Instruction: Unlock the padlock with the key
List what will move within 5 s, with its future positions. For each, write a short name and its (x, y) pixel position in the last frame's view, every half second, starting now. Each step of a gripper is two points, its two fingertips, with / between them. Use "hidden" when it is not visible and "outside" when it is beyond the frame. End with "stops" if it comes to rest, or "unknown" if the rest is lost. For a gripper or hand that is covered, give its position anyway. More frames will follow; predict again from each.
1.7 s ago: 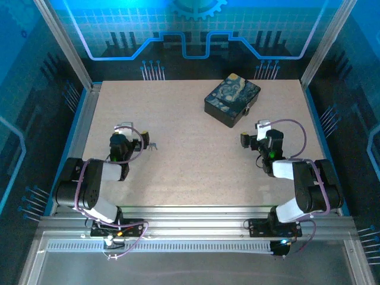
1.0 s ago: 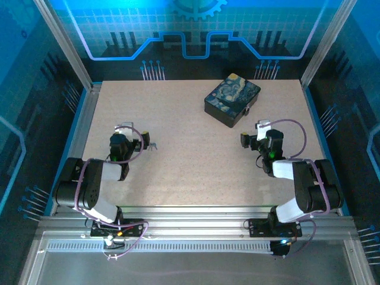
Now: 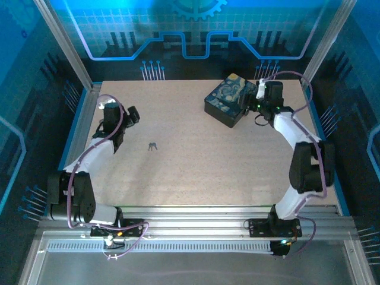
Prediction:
Starry Night patterned box: (232, 100) (229, 100) (209, 109) (185, 120) stops
small dark padlock: (246, 111) hidden hidden hidden (199, 133) stops
robot's left gripper: (112, 119)/(131, 111) (123, 127)/(143, 120) (121, 129)/(142, 122) (133, 141)/(146, 137) (144, 144)/(150, 143) (148, 140)/(155, 140) (153, 143)/(157, 143) (149, 144)/(153, 145) (148, 144)/(153, 145) (149, 144)/(152, 145) (149, 145)/(150, 145)
robot's right gripper: (242, 99)/(256, 101) (234, 109)/(245, 113) (216, 117)/(222, 119) (189, 135)/(198, 137) (203, 125)/(214, 126) (206, 127)/(216, 127) (205, 128)/(215, 129) (204, 129)/(215, 129) stops

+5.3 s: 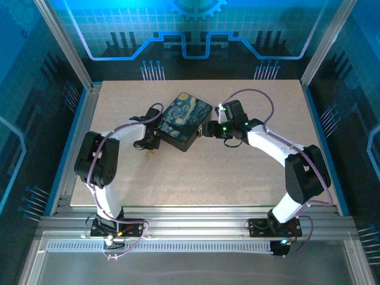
small silver keys: (150, 152) hidden hidden (235, 166) (235, 166) (235, 166) (233, 165) (228, 161) (223, 157) (218, 154) (214, 152)
robot's left gripper: (149, 146)/(149, 146) (165, 154)/(165, 154) (216, 156)/(216, 156) (236, 161)/(238, 162) (215, 156)/(223, 159) (201, 158)/(208, 160) (195, 153)/(203, 154) (195, 152)/(202, 154) (194, 156)/(201, 157) (199, 151)/(204, 151) (203, 152)/(207, 151)
robot's right gripper: (203, 131)/(213, 132) (210, 130)/(220, 132) (243, 142)/(251, 147) (256, 153)/(263, 158) (238, 159)/(245, 162) (233, 166)/(240, 168) (235, 166)/(241, 168) (234, 164)/(236, 165) (230, 158)/(230, 158) (213, 152)/(213, 152) (211, 151)/(211, 151)

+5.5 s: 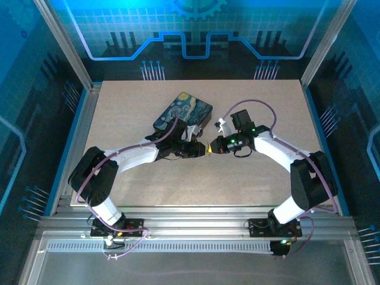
Starry Night patterned box: (183, 122) (183, 122) (183, 122) (183, 122) (183, 122) (183, 122) (183, 122) (183, 122) (183, 122) (178, 115) (176, 112)
small silver keys: (209, 150) (208, 153) (211, 151) (211, 150) (211, 151) (210, 151) (208, 151) (209, 151) (224, 144) stops
robot's left gripper: (203, 153)/(206, 152) (205, 152)/(205, 152) (206, 150)/(206, 150) (207, 149)/(207, 149) (207, 149)/(207, 149) (207, 149)/(207, 149) (206, 148)/(206, 148) (202, 145)/(206, 146) (199, 140)/(208, 140) (181, 138)/(192, 136) (176, 133)/(189, 132)
robot's right gripper: (210, 149)/(210, 149) (209, 149)/(211, 149) (211, 148)/(216, 147) (211, 147)/(213, 146) (210, 147)/(212, 146) (210, 148)/(210, 147) (209, 149)/(209, 149) (210, 150)/(210, 150) (226, 143)/(226, 143) (231, 142)/(231, 142) (227, 142)/(227, 142)

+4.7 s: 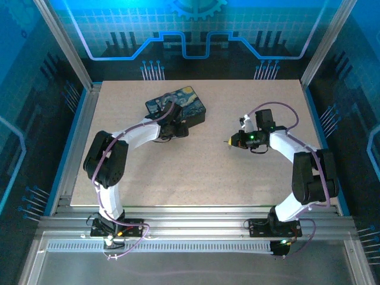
Starry Night patterned box: (176, 112) (176, 112) (176, 112) (176, 112) (176, 112) (177, 113) (183, 119) (187, 128) (187, 132) stops
small silver keys: (229, 144) (224, 143) (222, 142) (221, 142) (220, 143) (218, 144) (217, 148) (215, 152) (212, 149) (209, 145) (207, 144)
robot's left gripper: (172, 134)/(184, 132) (178, 133)/(190, 131) (179, 130)/(189, 127) (178, 131)/(186, 129) (180, 131)/(185, 130) (180, 133)/(185, 132) (186, 139)/(192, 138) (193, 144)/(197, 141) (196, 145)/(199, 141) stops
robot's right gripper: (230, 143)/(230, 143) (225, 141)/(225, 141) (223, 140)/(223, 140) (223, 140)/(223, 140) (221, 141)/(221, 141) (221, 142)/(221, 142) (218, 148)/(218, 148) (218, 149)/(218, 149) (213, 150)/(213, 150) (211, 144)/(211, 144) (209, 142)/(209, 142)

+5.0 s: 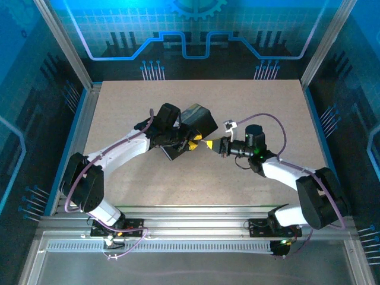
Starry Night patterned box: (186, 131) (186, 131) (186, 131) (185, 131) (183, 131) (181, 132) (179, 133) (178, 135) stops
small silver keys: (207, 144) (205, 143) (204, 142) (201, 142) (197, 141) (195, 142) (194, 143) stops
small dark padlock: (195, 141) (195, 141) (195, 140) (193, 140) (191, 139) (190, 140) (188, 141) (187, 142) stops
robot's left gripper: (197, 143)/(200, 139) (197, 143)/(200, 138) (197, 142)/(199, 137) (196, 141)/(199, 136) (194, 140)/(197, 135) (188, 142)/(191, 137) (187, 145)/(190, 140) stops
robot's right gripper: (209, 142)/(209, 142) (206, 142)/(206, 142) (205, 141)/(205, 141) (202, 140)/(202, 140) (197, 138)/(198, 138) (205, 142)/(210, 138) (197, 146)/(200, 141) (193, 148)/(196, 142) (190, 146)/(192, 141) stops

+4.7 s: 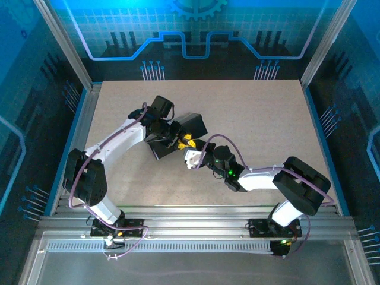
Starry Night patterned box: (176, 135) (176, 135) (176, 137) (176, 138) (176, 139) (176, 138) (175, 137) (170, 137) (165, 141) (161, 142) (161, 142)
small silver keys: (191, 143) (192, 144) (192, 143) (192, 143) (192, 143) (191, 143) (191, 144) (193, 144) (196, 145) (195, 148) (194, 152)
small dark padlock: (185, 141) (185, 142) (185, 142) (185, 142) (185, 142) (184, 141) (185, 140) (186, 140) (190, 141) (190, 144) (188, 148)
robot's left gripper: (186, 144)/(189, 139) (185, 144)/(189, 140) (185, 145)/(189, 140) (186, 145)/(189, 140) (186, 145)/(189, 140) (186, 145)/(189, 140) (186, 144)/(189, 139) (190, 141)/(190, 141) (188, 144)/(192, 138) (174, 135)/(179, 131) (157, 138)/(163, 135)
robot's right gripper: (189, 145)/(190, 141) (192, 145)/(195, 139) (192, 146)/(194, 141) (192, 144)/(193, 140) (191, 144)/(193, 140) (189, 144)/(190, 140) (190, 142)/(190, 142) (193, 143)/(193, 143) (196, 145)/(196, 145) (196, 149)/(196, 149) (197, 152)/(201, 150)

